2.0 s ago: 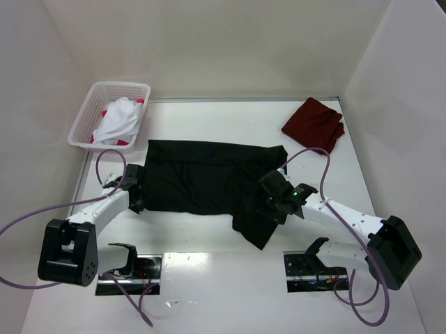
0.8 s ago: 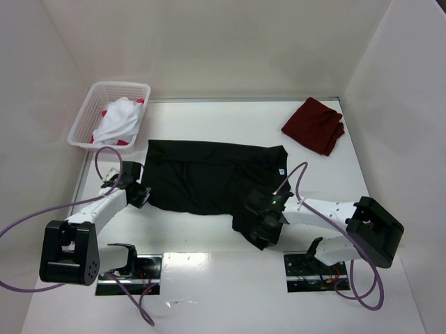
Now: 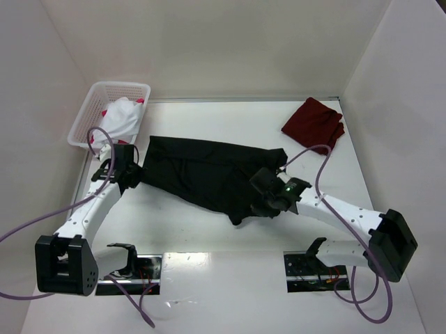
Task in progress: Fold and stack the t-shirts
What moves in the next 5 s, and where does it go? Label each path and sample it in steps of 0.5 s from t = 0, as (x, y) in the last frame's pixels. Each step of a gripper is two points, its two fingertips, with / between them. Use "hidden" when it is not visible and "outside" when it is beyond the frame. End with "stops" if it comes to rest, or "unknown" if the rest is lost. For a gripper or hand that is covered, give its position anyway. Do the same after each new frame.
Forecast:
black t-shirt: (217, 175) (215, 168) (215, 167) (216, 165) (218, 163) (218, 163) (218, 163) (218, 163) (218, 164) (218, 170) (217, 180)
robot's left gripper: (142, 175)/(142, 175) (140, 169)/(140, 169) (144, 155)/(144, 155) (149, 149)/(149, 149) (146, 144)/(160, 135) (155, 125)/(172, 116) (179, 129)/(196, 136) (180, 142)/(193, 154) (181, 148)/(195, 160) (186, 168)/(204, 176) (189, 196)/(208, 201)
robot's right gripper: (254, 211)/(254, 211) (271, 178)/(271, 178) (277, 169)/(277, 169) (274, 171)/(274, 171) (272, 154)/(282, 163) (269, 138)/(283, 150) (258, 166)/(263, 170) (258, 174)/(261, 177) (253, 168)/(257, 171) (255, 159)/(258, 161) (246, 147)/(249, 149)

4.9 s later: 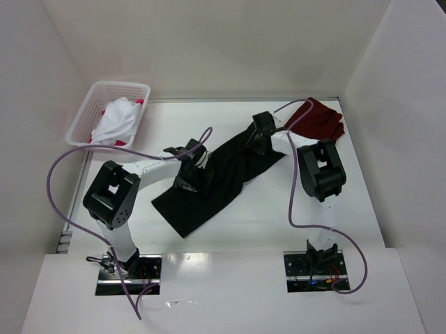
black t-shirt: (217, 180) (222, 181) (223, 179) (224, 179) (224, 179) (224, 179) (224, 179) (224, 179) (224, 179) (223, 178) (223, 166)
robot's left gripper: (187, 193)/(206, 198) (201, 203)/(221, 209) (213, 207)/(232, 211) (193, 163)/(215, 163) (187, 177)/(208, 176) (191, 202)/(211, 202) (188, 220)/(207, 217) (191, 231)/(210, 229) (195, 232)/(207, 230) (198, 231)/(198, 231) (204, 208)/(204, 208)
robot's right gripper: (247, 148)/(251, 150) (232, 137)/(235, 139) (212, 138)/(219, 141) (209, 110)/(228, 116) (213, 135)/(229, 139) (231, 156)/(250, 162) (236, 206)/(252, 212) (240, 227)/(253, 232) (241, 235)/(246, 237) (243, 233)/(243, 233) (238, 204)/(238, 204)

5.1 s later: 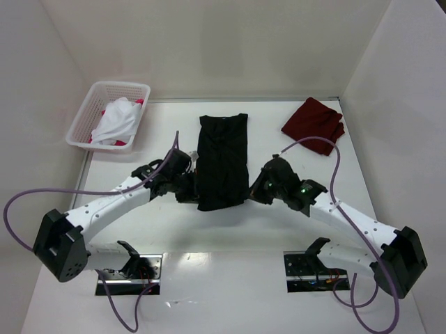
black t-shirt: (223, 163) (223, 156) stops
robot's left gripper: (204, 202)/(204, 202) (205, 171)/(205, 171) (202, 164)/(205, 163) (194, 141)/(210, 138) (199, 166)/(200, 166) (207, 161)/(207, 161) (196, 146)/(209, 142) (183, 164)/(198, 159) (190, 188)/(204, 183) (194, 189)/(202, 186) (198, 186)/(198, 186)
robot's right gripper: (244, 195)/(244, 195) (242, 170)/(242, 170) (239, 154)/(240, 155) (238, 135)/(248, 142) (249, 149)/(254, 152) (249, 153)/(254, 157) (245, 155)/(255, 160) (238, 178)/(249, 182) (244, 185)/(254, 188) (244, 184)/(252, 187) (246, 183)/(246, 183)

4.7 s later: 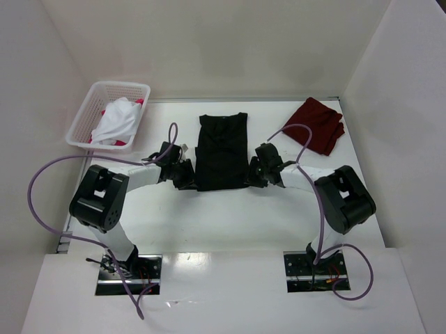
black t-shirt: (223, 152) (224, 154) (220, 170) (218, 177) (217, 167) (217, 153) (216, 148) (214, 160) (213, 182) (217, 182) (215, 178)
robot's left gripper: (196, 188)/(201, 186) (197, 186)/(197, 186) (196, 191)/(196, 191) (191, 184)/(191, 184) (193, 155)/(193, 155) (191, 149)/(191, 149) (190, 139)/(190, 139) (191, 173)/(191, 173) (188, 173)/(188, 173) (191, 165)/(191, 165) (186, 168)/(186, 168)
robot's right gripper: (243, 182)/(248, 184) (249, 186)/(249, 186) (245, 190)/(245, 190) (246, 186)/(246, 186) (245, 155)/(245, 155) (238, 139)/(238, 139) (242, 139)/(242, 139) (237, 170)/(237, 170) (241, 172)/(241, 172) (245, 160)/(245, 160) (233, 153)/(233, 153)

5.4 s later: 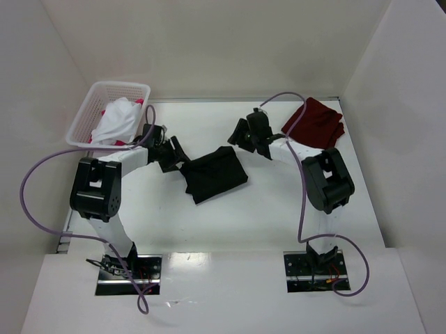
black t-shirt: (214, 175) (214, 175) (214, 175) (213, 173) (213, 173) (213, 173) (213, 173) (213, 173) (211, 173) (215, 167) (240, 135)
robot's left gripper: (179, 168)/(191, 161) (190, 142)/(190, 142) (201, 170)/(201, 170) (199, 167)/(199, 167) (190, 163)/(196, 160) (182, 153)/(197, 146) (177, 152)/(193, 145) (175, 152)/(191, 147) (173, 152)/(189, 146) (169, 149)/(185, 143) (166, 147)/(181, 142)
robot's right gripper: (228, 141)/(239, 145) (234, 129)/(234, 129) (229, 160)/(229, 160) (224, 147)/(224, 147) (229, 148)/(229, 148) (232, 131)/(249, 136) (233, 154)/(249, 158) (226, 160)/(241, 162) (222, 164)/(228, 165) (228, 163)/(228, 163) (249, 122)/(249, 122)

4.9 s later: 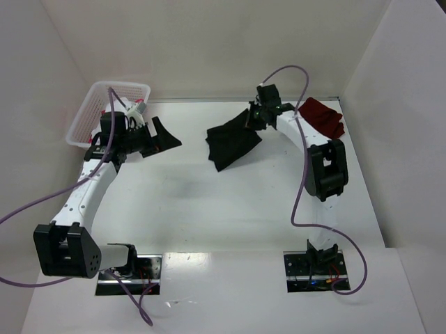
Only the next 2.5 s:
black t-shirt: (233, 141) (269, 119) (294, 116) (310, 113) (315, 124) (315, 124)
robot's left gripper: (166, 148)/(181, 143) (167, 145)/(182, 139) (168, 144)/(183, 138) (169, 144)/(183, 138) (168, 144)/(183, 138) (152, 137)/(170, 131)
robot's right gripper: (245, 128)/(245, 128) (277, 103)/(277, 103) (308, 105)/(308, 105) (327, 104)/(327, 104) (326, 112)/(345, 123) (316, 98)/(338, 110)

